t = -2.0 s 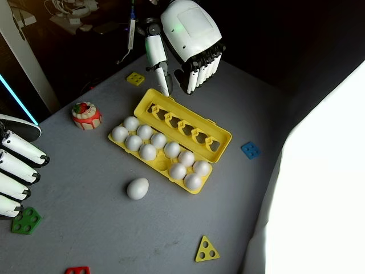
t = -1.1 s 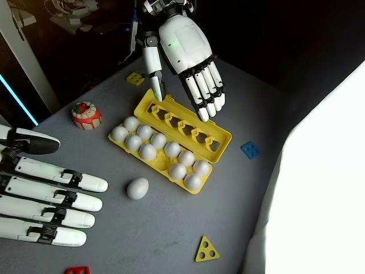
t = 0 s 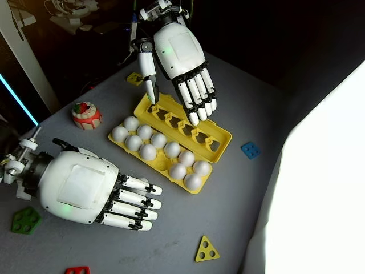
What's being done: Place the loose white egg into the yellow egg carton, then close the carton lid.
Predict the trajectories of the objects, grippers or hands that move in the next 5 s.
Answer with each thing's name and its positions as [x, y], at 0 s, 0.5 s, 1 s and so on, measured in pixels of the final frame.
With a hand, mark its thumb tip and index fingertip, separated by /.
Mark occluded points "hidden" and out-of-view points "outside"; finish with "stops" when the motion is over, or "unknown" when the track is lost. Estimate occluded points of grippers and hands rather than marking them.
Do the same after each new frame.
white egg: [137, 188] [137, 188] [137, 188] [137, 188] [137, 188] [137, 188] [137, 188] [137, 178] [144, 157] [150, 155] [158, 155]
left robot hand: [111, 169]/[161, 191] [118, 170]/[163, 190] [124, 174]/[161, 194] [128, 176]/[163, 196] [131, 177]/[165, 198] [131, 177]/[168, 197] [131, 176]/[164, 196] [133, 164]/[157, 185] [136, 144]/[164, 164] [146, 146]/[167, 165] [154, 146]/[174, 166]
right robot hand: [154, 104]/[195, 124] [153, 103]/[195, 123] [153, 103]/[195, 124] [156, 103]/[198, 123] [157, 103]/[197, 124] [157, 102]/[198, 124] [158, 102]/[199, 123] [158, 102]/[199, 123] [161, 102]/[203, 122] [173, 100]/[216, 118] [183, 97]/[226, 114]

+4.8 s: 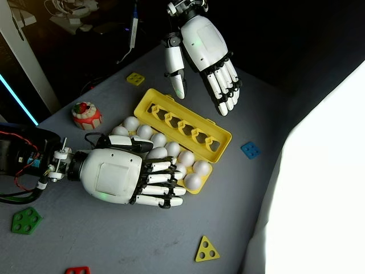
white egg: [156, 156] [160, 154] [167, 156] [165, 159] [163, 161] [162, 162] [162, 162] [162, 162] [162, 162] [160, 163] [157, 166]
left robot hand: [152, 147]/[173, 167] [156, 144]/[176, 165] [163, 147]/[183, 167] [164, 143]/[194, 175] [165, 138]/[206, 184] [136, 144]/[181, 188] [86, 154]/[135, 205] [51, 152]/[106, 204] [49, 127]/[106, 180] [60, 100]/[116, 145] [68, 79]/[125, 118]
right robot hand: [182, 98]/[224, 115] [185, 96]/[227, 112] [185, 96]/[227, 112] [186, 96]/[228, 112] [187, 95]/[229, 111] [197, 94]/[234, 106] [194, 99]/[223, 107] [187, 107]/[204, 116] [184, 111]/[198, 119] [184, 112]/[199, 120] [185, 113]/[200, 123]

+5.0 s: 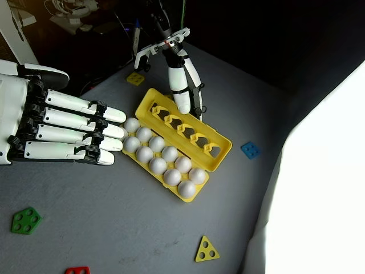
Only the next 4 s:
yellow egg carton: [170, 145] [165, 149] [160, 155] [158, 158] stops
left robot hand: [68, 79]/[125, 118] [69, 78]/[126, 116] [69, 77]/[127, 115] [69, 76]/[127, 114] [69, 76]/[127, 114] [69, 76]/[127, 115] [68, 76]/[126, 115] [70, 81]/[91, 120] [71, 78]/[78, 115]
right robot hand: [185, 113]/[200, 123] [169, 114]/[190, 129] [145, 114]/[172, 134] [120, 117]/[151, 137] [102, 119]/[135, 141] [111, 120]/[146, 144] [152, 122]/[187, 142] [186, 115]/[197, 118] [190, 107]/[200, 98]

